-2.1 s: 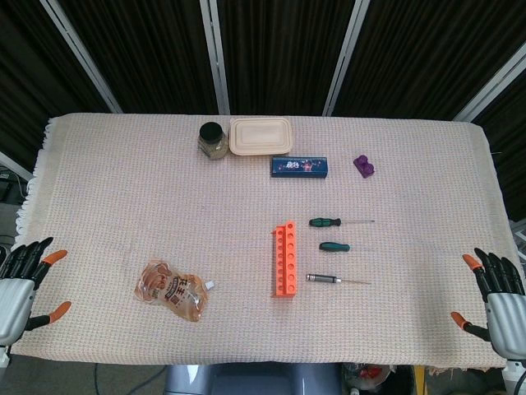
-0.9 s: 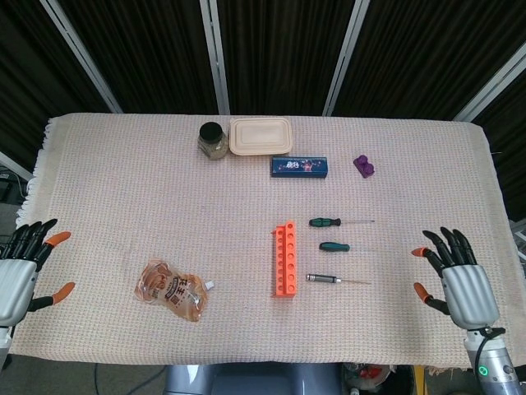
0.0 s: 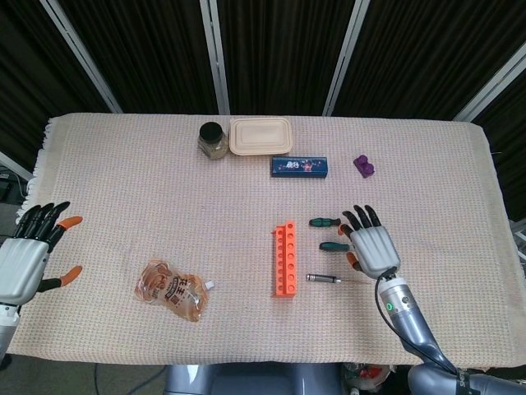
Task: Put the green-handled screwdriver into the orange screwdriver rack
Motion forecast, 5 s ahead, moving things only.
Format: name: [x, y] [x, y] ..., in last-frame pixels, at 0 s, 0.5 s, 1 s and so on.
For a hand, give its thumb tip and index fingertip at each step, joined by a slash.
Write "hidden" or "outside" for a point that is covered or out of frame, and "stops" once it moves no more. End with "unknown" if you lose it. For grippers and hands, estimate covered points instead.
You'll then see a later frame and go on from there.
teal-green-handled screwdriver: [339, 248] [339, 248] [339, 248] [339, 248] [348, 255] [348, 255] [348, 255] [347, 255] [347, 256] [341, 254] [337, 248]
right robot hand: [348, 253]/[339, 233] [336, 251]/[327, 234] [322, 246]/[316, 234] [327, 249]/[323, 237] [338, 259]/[334, 244] [336, 260]/[331, 244] [336, 264]/[329, 245] [336, 265]/[331, 248] [337, 266]/[332, 249] [336, 263]/[331, 248] [337, 258]/[335, 241]

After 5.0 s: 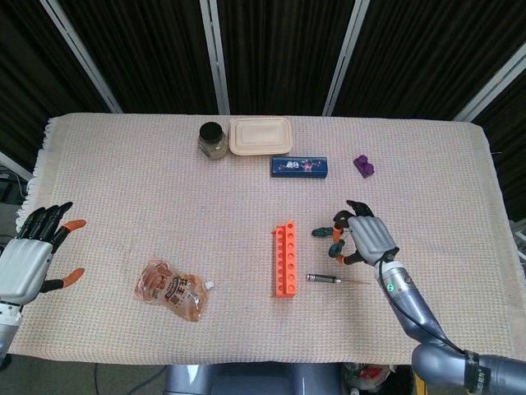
teal-green-handled screwdriver: [338, 248] [328, 249] [313, 247] [304, 252] [303, 252] [301, 255] [296, 260] [293, 262] stops
left robot hand: [83, 269]/[85, 221] [93, 278]/[99, 232] [96, 280]/[103, 234] [96, 280]/[102, 233] [95, 279]/[101, 233] [95, 278]/[100, 232] [94, 277]/[100, 231] stops
right robot hand: [338, 258]/[335, 241] [326, 258]/[329, 241] [312, 256]/[315, 238] [304, 260]/[306, 242] [302, 260]/[304, 242] [299, 262]/[302, 245] [295, 267]/[296, 251] [292, 269]/[293, 254] [291, 268]/[292, 253] [290, 268]/[291, 254] [291, 266]/[284, 241]

